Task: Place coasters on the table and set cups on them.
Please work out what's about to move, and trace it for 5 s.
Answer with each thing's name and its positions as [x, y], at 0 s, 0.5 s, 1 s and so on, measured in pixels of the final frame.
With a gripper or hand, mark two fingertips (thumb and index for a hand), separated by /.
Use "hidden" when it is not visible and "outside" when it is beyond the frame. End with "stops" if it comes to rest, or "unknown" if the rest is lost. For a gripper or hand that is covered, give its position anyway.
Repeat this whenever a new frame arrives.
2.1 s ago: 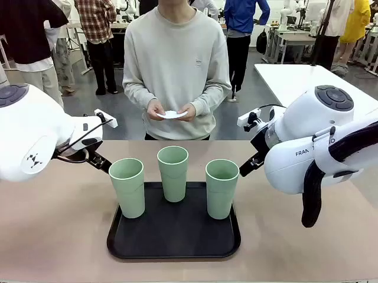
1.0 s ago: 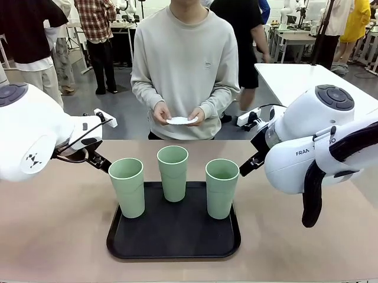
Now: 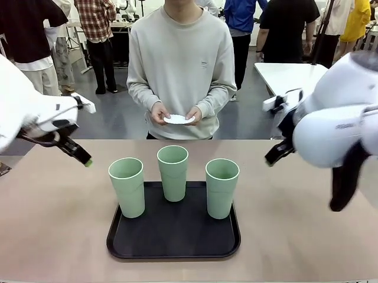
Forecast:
white scalloped coaster: [178, 119] [175, 119] [175, 118] [176, 118] [176, 119] [175, 118] [175, 118] [174, 118] [169, 122] [135, 136] [67, 163]
hand on the left: [169, 117]/[166, 123] [165, 117]/[162, 123] [165, 118]/[162, 123] [165, 118]/[163, 124] [165, 118]/[163, 124] [164, 118]/[163, 124] [165, 118]/[163, 124] [166, 118]/[163, 123] [162, 119]/[160, 125] [129, 132]/[129, 136] [63, 158]/[55, 154]
robot's left gripper: [88, 165]/[69, 151] [30, 184]/[11, 167] [41, 182]/[23, 166] [41, 180]/[25, 170] [3, 109]/[2, 134] outside outside outside stops
robot's right gripper: [293, 151]/[271, 163] [352, 158]/[324, 181] [338, 153]/[311, 173] [344, 160]/[317, 173] outside outside outside outside stops

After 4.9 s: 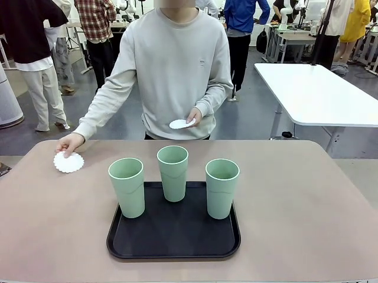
white scalloped coaster: [68, 162] [60, 167] stops
white scalloped coaster: [182, 123] [185, 123] [177, 123] [165, 123] [162, 123] [164, 123] [175, 122] [178, 122] stops
hand on the left: [66, 156]/[57, 152] [54, 165]/[47, 160] [103, 141]/[96, 140] [160, 123]/[158, 130] [156, 124]/[155, 130] [158, 123]/[157, 129] [168, 121]/[167, 127] [172, 122]/[170, 128] stops
hand on the right: [187, 121]/[189, 127] [190, 121]/[193, 126] [182, 122]/[184, 127] [171, 122]/[170, 128] [167, 122]/[166, 128] [169, 121]/[169, 127] [182, 121]/[181, 127] [185, 121]/[184, 127] stops
robot's left gripper: outside outside outside outside outside outside outside outside outside outside [32, 178]/[37, 171]

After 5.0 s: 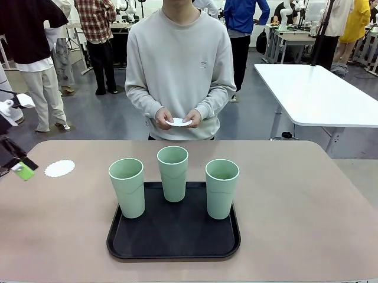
robot's left gripper: [32, 178]/[37, 171] [33, 178]/[37, 171] [45, 182]/[53, 165] [80, 193]/[94, 170] [86, 198]/[101, 173] [87, 189]/[99, 167] [89, 191]/[101, 168] [97, 190]/[108, 170] [103, 195]/[115, 175] [110, 201]/[122, 180] [116, 204]/[129, 182]

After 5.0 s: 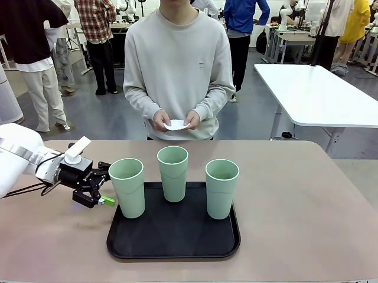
light green cup: [128, 187] [128, 187] [128, 187] [126, 186] [113, 140] [112, 128] [83, 111] [37, 90] [20, 90] [22, 93] [25, 99]
robot's left gripper: [116, 204]/[129, 182] [123, 205]/[136, 185] [133, 207]/[141, 194] [129, 207]/[140, 189] [122, 170]/[133, 150] [121, 152]/[129, 133] [95, 134]/[101, 116] [44, 105]/[44, 90] [34, 108]/[32, 96] [35, 109]/[32, 98] [40, 117]/[40, 106]

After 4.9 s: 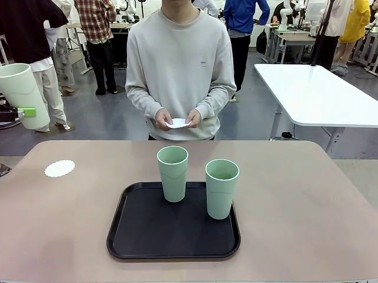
light green cup: [23, 96] [34, 115] [43, 131] [46, 138] [46, 138] [47, 140] [48, 143] [48, 146] [50, 148] stops
robot's left gripper: [37, 113]/[36, 102] [48, 130]/[49, 121] [54, 148]/[57, 137] [55, 152]/[58, 141] [55, 153]/[58, 142] [56, 155]/[59, 144] [55, 156]/[58, 145] [56, 159]/[60, 148] [57, 163]/[62, 151] [55, 164]/[61, 151] [54, 167]/[61, 153]

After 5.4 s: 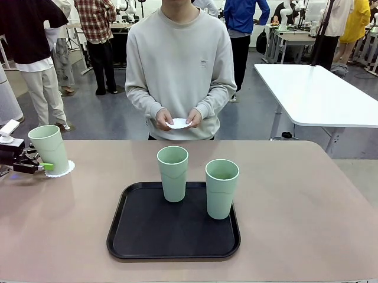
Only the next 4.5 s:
robot's left gripper: [54, 167]/[61, 154] [51, 168]/[59, 154] [48, 168]/[57, 155] [48, 167]/[56, 154] [45, 165]/[53, 153] [42, 165]/[50, 154] [36, 167]/[44, 156] [10, 155]/[15, 143] [26, 139]/[23, 126] [34, 149]/[25, 131]

